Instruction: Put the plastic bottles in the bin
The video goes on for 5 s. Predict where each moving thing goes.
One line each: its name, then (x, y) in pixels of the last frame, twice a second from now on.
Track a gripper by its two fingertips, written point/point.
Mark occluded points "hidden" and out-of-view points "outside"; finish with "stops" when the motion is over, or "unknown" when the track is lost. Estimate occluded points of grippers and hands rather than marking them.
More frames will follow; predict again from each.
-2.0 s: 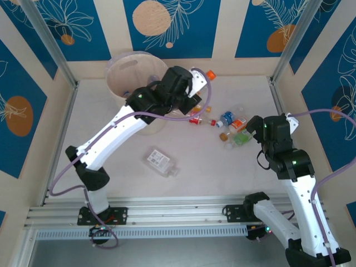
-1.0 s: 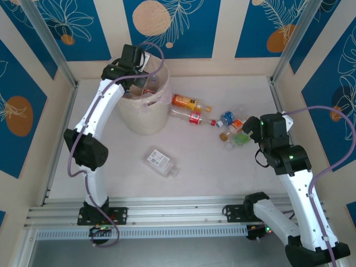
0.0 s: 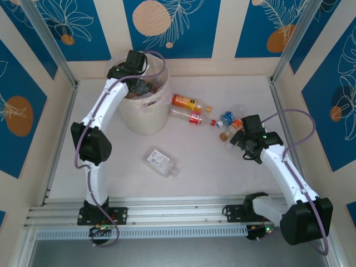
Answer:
clear bottle with green label: (241, 139) (241, 139) (241, 139) (241, 139) (242, 140) (244, 142) (243, 121) (196, 72) (163, 61) (148, 64) (142, 83)
robot's left gripper: (125, 79)/(143, 89) (110, 70)/(133, 78) (98, 99)/(123, 100) (95, 105)/(119, 104) (93, 105)/(118, 104) (91, 105)/(116, 104) (90, 107)/(115, 105) (91, 110)/(116, 108) stops
robot's right gripper: (238, 141)/(256, 154) (239, 136)/(254, 149) (236, 125)/(251, 137) (238, 130)/(251, 140) (237, 135)/(248, 144) (240, 138)/(249, 145) (238, 119)/(247, 125) (189, 76)/(200, 78) (149, 55)/(158, 55) (139, 66)/(148, 66) (136, 70)/(149, 68)

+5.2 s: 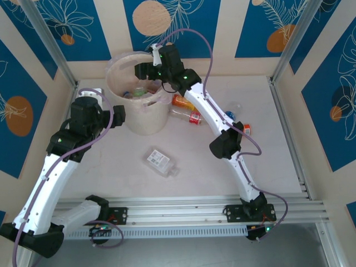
orange-label bottle with brown cap: (236, 132) (236, 133) (236, 133) (236, 133) (236, 132) (235, 130) (235, 130) (237, 132) (239, 128) (220, 98) (183, 63)
robot's right gripper: (136, 69)/(150, 67) (138, 66)/(153, 63) (196, 78)/(213, 81) (244, 121)/(260, 135) (238, 127)/(252, 140) (235, 121)/(248, 133) (234, 125)/(245, 136) (234, 128)/(244, 137) (237, 124)/(245, 132) (222, 99)/(232, 105) (177, 52)/(188, 54)

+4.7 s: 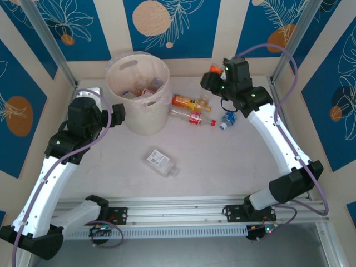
orange-label bottle with brown cap: (210, 83) (164, 49) (147, 61) (140, 72) (135, 80) stops
robot's right gripper: (206, 80)/(216, 84) (157, 46)/(169, 46) (139, 60)/(150, 58) (136, 69)/(150, 67) (140, 65)/(155, 63) (163, 49)/(182, 49) (221, 92)/(240, 100) (233, 109)/(250, 120) (225, 110)/(240, 119) (225, 112)/(238, 120) (225, 115)/(236, 122)

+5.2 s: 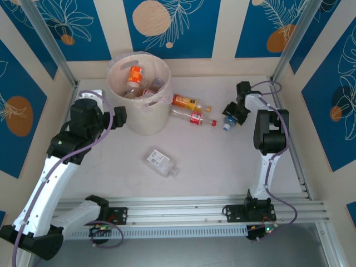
clear bottle with blue label: (233, 117) (227, 109) (213, 87) (181, 59) (159, 58) (153, 71) (150, 90) stops
robot's right gripper: (226, 116)/(236, 121) (227, 109)/(237, 115) (207, 86)/(219, 90) (173, 55)/(185, 57) (148, 58)/(160, 58) (143, 66)/(158, 64) (145, 67)/(160, 64) (175, 57)/(193, 57) (198, 90)/(213, 92) (195, 110)/(211, 112) (194, 117)/(210, 119)

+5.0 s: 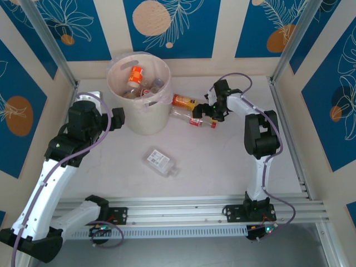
clear cola bottle with red label: (192, 118) (190, 117) (186, 117) (185, 118) (185, 113) (187, 100) (190, 87) (180, 62) (151, 41) (130, 55) (122, 68)
robot's left gripper: (94, 112)/(118, 110) (94, 112)/(118, 110) (94, 112)/(118, 110) (94, 111)/(118, 110) (94, 111)/(118, 109) (94, 111)/(118, 109) (94, 111)/(118, 109) (93, 111)/(117, 109) (87, 111)/(112, 108) stops
robot's right gripper: (194, 117)/(210, 119) (187, 120)/(202, 120) (187, 113)/(202, 112) (180, 119)/(194, 117) (180, 122)/(192, 119) (181, 125)/(190, 123) (190, 110)/(199, 107) (181, 72)/(192, 69) (144, 48)/(154, 44) (127, 63)/(136, 58) (118, 79)/(130, 73)

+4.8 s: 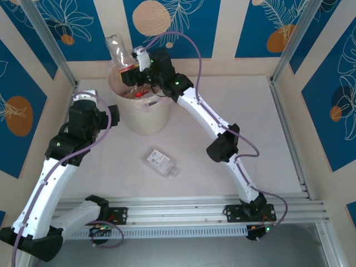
clear cola bottle with red label: (123, 64) (120, 73) (133, 77) (138, 78) stops
yellow-orange juice bottle: hidden hidden hidden (191, 102) (191, 102) (191, 102) (191, 102) (191, 102) (190, 101) (193, 93) (198, 79)
robot's right gripper: (121, 74)/(130, 69) (121, 83)/(135, 77) (124, 78)/(138, 72) (132, 74)/(146, 68) (176, 55)/(194, 52) (195, 87)/(213, 86) (189, 99)/(205, 95) (185, 106)/(200, 101) (187, 109)/(198, 104) (188, 110)/(196, 107) (194, 89)/(203, 86)

